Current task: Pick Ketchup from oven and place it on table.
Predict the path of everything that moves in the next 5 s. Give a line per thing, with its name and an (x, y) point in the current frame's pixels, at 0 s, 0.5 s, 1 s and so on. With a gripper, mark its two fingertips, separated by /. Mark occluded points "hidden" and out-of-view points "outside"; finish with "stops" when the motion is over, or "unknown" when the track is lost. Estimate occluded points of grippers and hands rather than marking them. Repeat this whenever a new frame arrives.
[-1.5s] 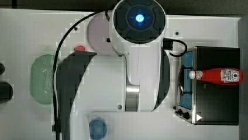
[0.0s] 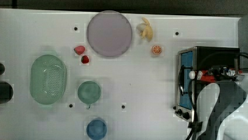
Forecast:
red ketchup bottle: (218, 76) (218, 76) (218, 76) (218, 76) (221, 75) (227, 76) (199, 61) hidden hidden hidden hidden
gripper: (214, 99)/(211, 75) (234, 94)/(234, 71) (229, 84)/(231, 64) (219, 86)/(221, 68) (220, 86)/(222, 72) (236, 84)/(236, 69) (213, 72)/(209, 53) (142, 63)/(132, 47) (126, 78)/(117, 65) (138, 84)/(132, 73) (138, 87)/(131, 73)

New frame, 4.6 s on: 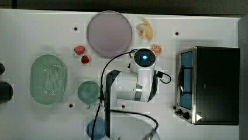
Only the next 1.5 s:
gripper: (141, 84)/(134, 73) (138, 89)/(129, 75) (138, 73)/(127, 57) (146, 61)/(130, 34)

